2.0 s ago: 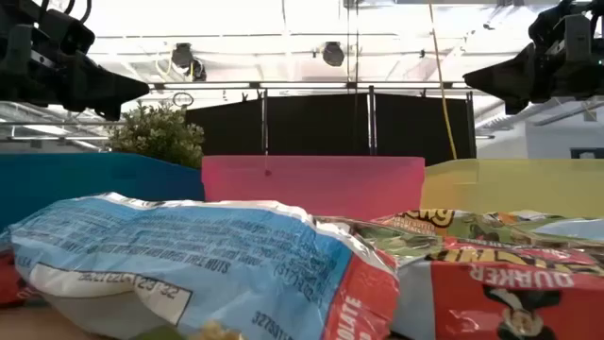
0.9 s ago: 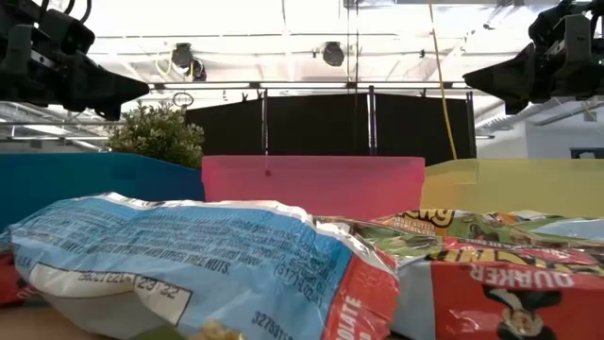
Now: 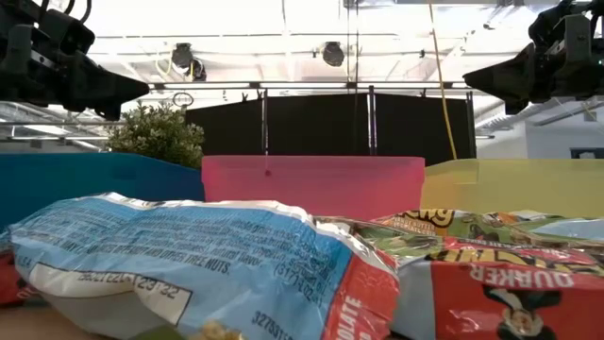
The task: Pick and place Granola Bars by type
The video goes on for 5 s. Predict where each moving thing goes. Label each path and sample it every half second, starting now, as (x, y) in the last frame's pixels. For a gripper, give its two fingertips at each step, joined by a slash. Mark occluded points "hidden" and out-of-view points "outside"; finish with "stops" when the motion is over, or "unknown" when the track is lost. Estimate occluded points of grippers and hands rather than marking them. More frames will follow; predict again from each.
robot's right gripper: (456, 89)/(456, 89) (456, 89)/(456, 89) (456, 89)/(456, 89) (456, 89)/(456, 89) (456, 89)/(456, 89) (456, 85)/(456, 85) (456, 83)/(456, 83) (456, 68)/(456, 68) (421, 39)/(421, 39) (471, 72)/(470, 72) (565, 77)/(534, 87)

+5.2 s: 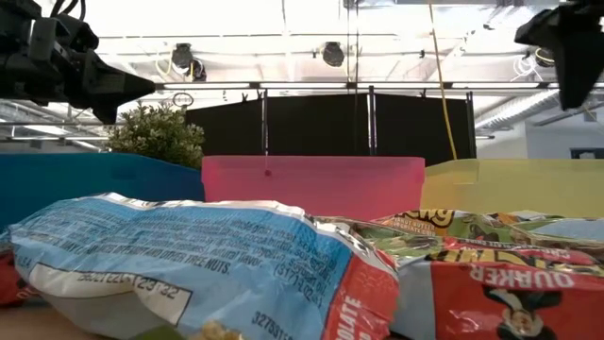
purple-ended granola bar: hidden hidden hidden hidden hidden hidden hidden (544, 92) (451, 117) (359, 143) (305, 160)
robot's left gripper: (155, 88)/(154, 86) (155, 86)/(154, 84) (155, 84)/(154, 82) (155, 79)/(154, 78) (155, 82)/(154, 81) (155, 82)/(154, 81) (155, 82)/(154, 80) (155, 80)/(154, 78) stops
robot's right gripper: (599, 88)/(557, 99) outside outside outside outside outside outside (443, 25)/(442, 31) (319, 88)/(320, 91) (275, 136)/(277, 139) (295, 158)/(298, 160)

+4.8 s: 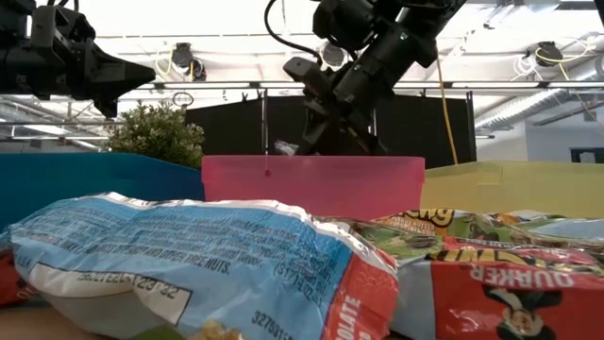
robot's right gripper: (292, 157)/(295, 159) (296, 159)/(299, 161) (301, 163)/(304, 165) (295, 159)/(304, 167) (292, 91)/(302, 107) outside outside/(495, 33) outside outside outside outside

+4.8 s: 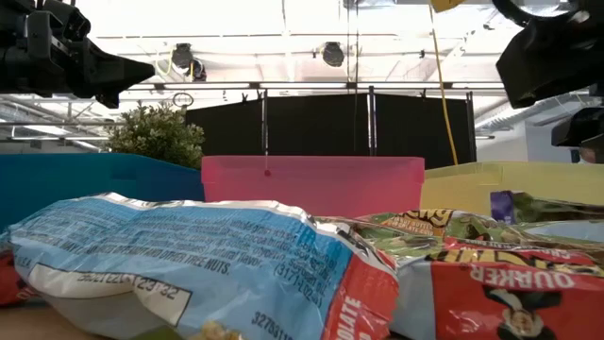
purple-ended granola bar: (564, 212) (538, 76) (368, 66) (319, 153) hidden hidden hidden hidden hidden hidden hidden
robot's right gripper: outside (570, 79)/(563, 86) (365, 77)/(365, 81) (333, 173)/(333, 174) (331, 201)/(331, 201) (329, 186)/(327, 187) (349, 19)/(347, 32) outside (432, 33)/(432, 34) (433, 45)/(433, 45) (429, 29)/(429, 29)

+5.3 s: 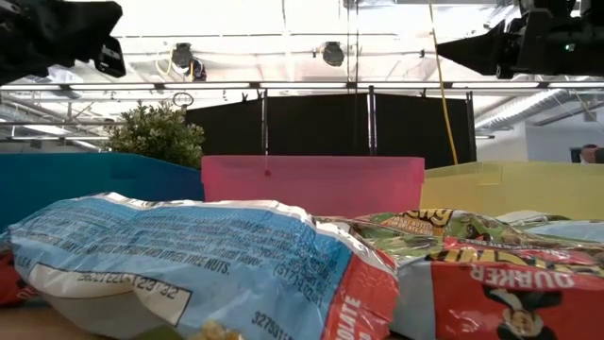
green granola bar: hidden hidden hidden hidden hidden hidden hidden hidden hidden (168, 127) (140, 48)
blue and red granola bar: (203, 274) (203, 274) (203, 274) (203, 274) (203, 274) (203, 274) (203, 274) (203, 274) (190, 276) (170, 280) (170, 280)
red Quaker granola bar: (495, 288) (495, 288) (495, 288) (495, 288) (495, 288) (495, 288) (495, 288) (495, 288) (507, 289) (519, 291) (519, 291)
robot's left gripper: (123, 12)/(120, 10) (165, 77)/(164, 75) (195, 70)/(194, 68) (202, 100)/(192, 94) (202, 205)/(162, 215) (205, 197)/(169, 193) (206, 213)/(165, 211) (207, 240)/(171, 250) (188, 236)/(170, 237) (160, 100)/(144, 92) (140, 60)/(134, 58)
robot's right gripper: (426, 42)/(426, 42) (426, 41)/(426, 41) (434, 10)/(434, 10) (430, 23)/(430, 23) (430, 23)/(430, 23) (430, 24)/(430, 24) stops

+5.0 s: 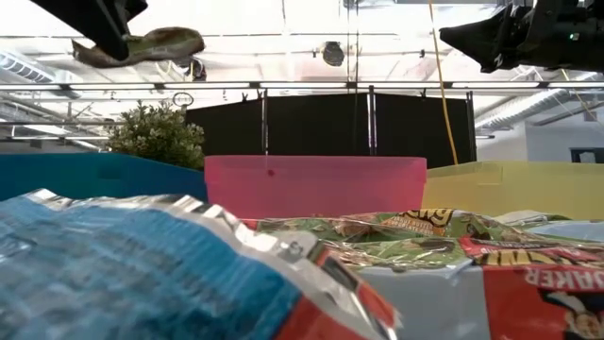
green granola bar: (140, 48) (127, 142) hidden hidden hidden hidden hidden hidden hidden hidden hidden
robot's left gripper: (140, 60)/(134, 58) (122, 144)/(115, 147) (131, 182)/(126, 186) (140, 185)/(135, 188) (143, 184)/(138, 188) (136, 192)/(128, 196) (144, 186)/(130, 196) (183, 111)/(180, 114) (165, 75)/(165, 75) (118, 7)/(118, 7) (129, 93)/(129, 93)
robot's right gripper: (429, 27)/(429, 27) (428, 32)/(428, 32) (428, 32)/(428, 32) (428, 32)/(428, 32) (429, 28)/(429, 28) (429, 29)/(429, 29) (428, 31)/(428, 31) (428, 33)/(428, 33) (427, 39)/(427, 39) stops

